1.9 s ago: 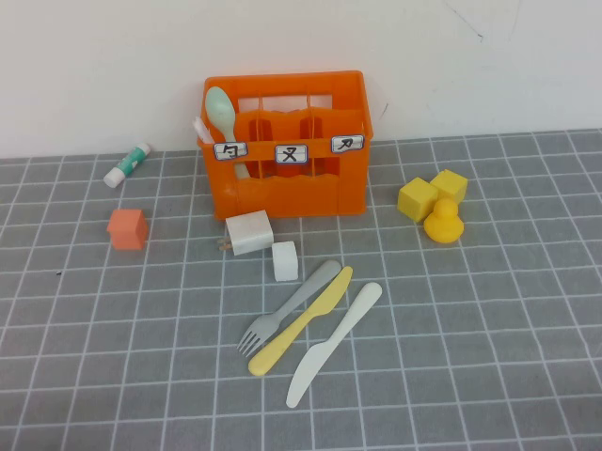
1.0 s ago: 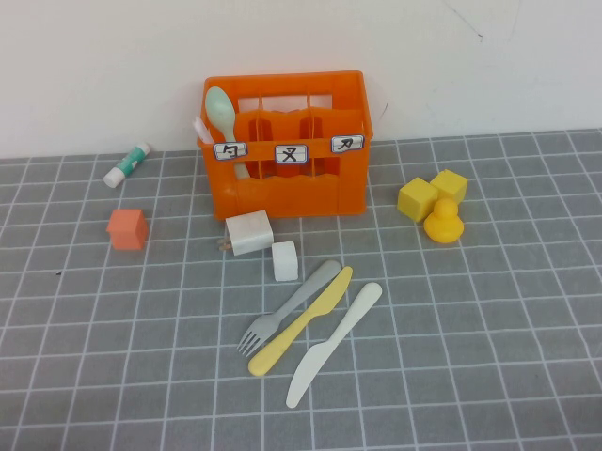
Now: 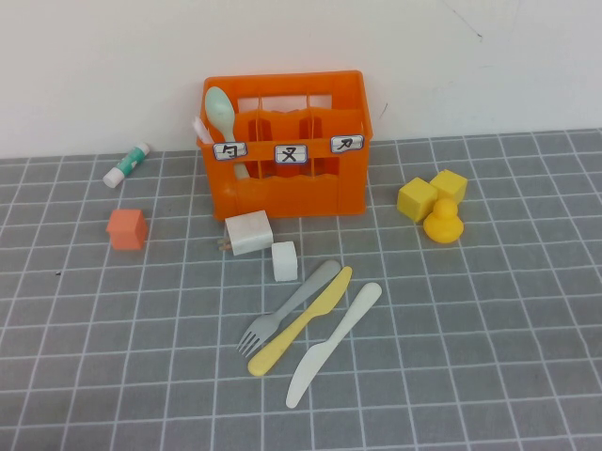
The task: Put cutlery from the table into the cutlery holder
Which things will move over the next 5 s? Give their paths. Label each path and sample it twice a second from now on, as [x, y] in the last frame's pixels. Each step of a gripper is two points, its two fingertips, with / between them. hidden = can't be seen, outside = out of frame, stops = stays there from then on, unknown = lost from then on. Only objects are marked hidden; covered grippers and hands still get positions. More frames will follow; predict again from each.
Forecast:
white plastic knife: [333, 345] [333, 345] [333, 345] [333, 345] [333, 345] [333, 345] [333, 341] [335, 339] [321, 322] [332, 219] [361, 81]
yellow plastic knife: [300, 322] [300, 322] [300, 322] [300, 322] [300, 322] [300, 322] [299, 320] [293, 314] [289, 310] stops
grey plastic fork: [287, 309] [287, 309] [287, 309] [287, 309] [287, 309] [287, 309] [286, 308] [282, 303] [279, 299] stops
robot's right gripper: outside outside [475, 315]/[475, 315] [356, 297]/[355, 291] [366, 295]/[369, 285] [337, 335]/[321, 300] [344, 352]/[325, 320] [339, 343]/[336, 334] [303, 336]/[305, 327] [302, 214]/[310, 206] [357, 31]/[368, 29]

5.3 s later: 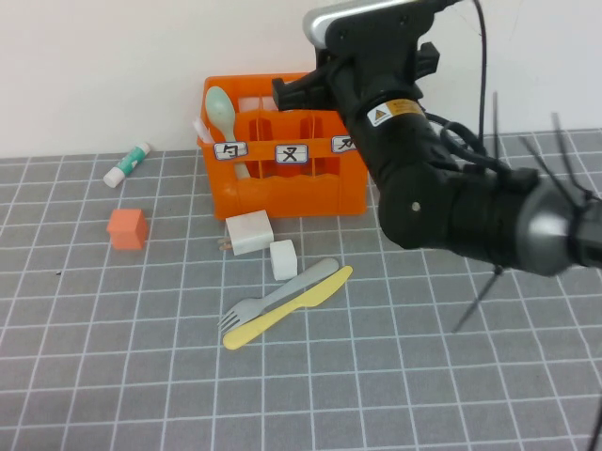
yellow plastic knife: [287, 308] [287, 308] [287, 308] [287, 308] [287, 308] [287, 308] [288, 310] [292, 316] [292, 318] stops
robot's right gripper: [320, 20]/[331, 17] [332, 53]/[352, 48] [303, 124]/[314, 110] [319, 243]/[319, 237] [323, 313]/[312, 288] [291, 313]/[281, 287] [292, 325]/[284, 301] [287, 334]/[279, 311] [284, 321]/[284, 315] [258, 309]/[258, 309] [255, 346]/[253, 318]

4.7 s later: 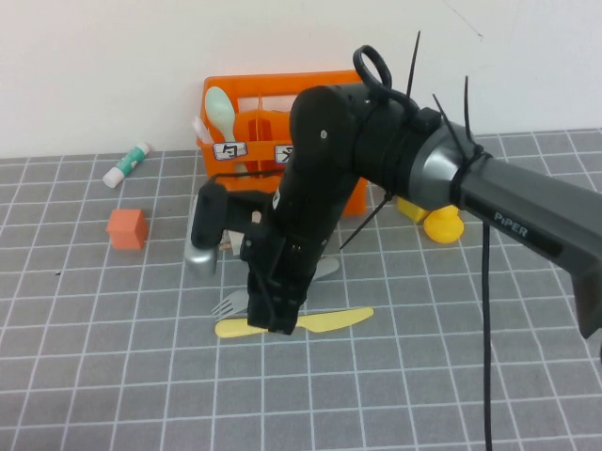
yellow plastic knife: [293, 322] [293, 319] [295, 325] [292, 311] [296, 208] [292, 102] [284, 63] [291, 87] [293, 106] [270, 104] [252, 103]
robot's right gripper: [256, 320]/[257, 315] [260, 353]/[258, 324] [268, 337]/[268, 319] [255, 304]/[258, 292] [218, 207]/[226, 195] [267, 63]/[278, 52] [268, 35]/[278, 24] [287, 54]/[296, 44] [294, 50]/[302, 43] [301, 16]/[315, 6] outside

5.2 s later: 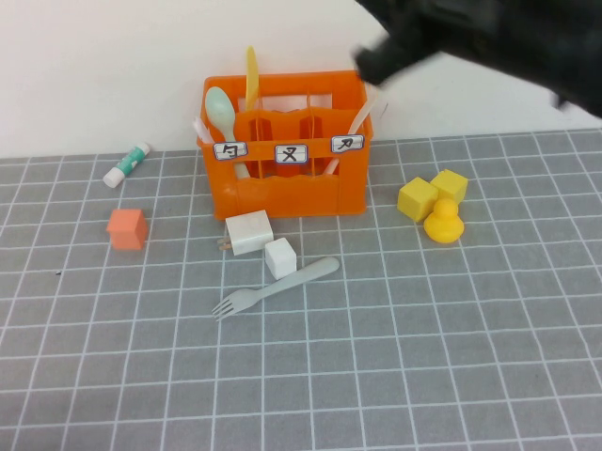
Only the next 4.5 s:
robot's right gripper: outside [516, 63]/[516, 63] outside outside outside outside outside outside outside outside

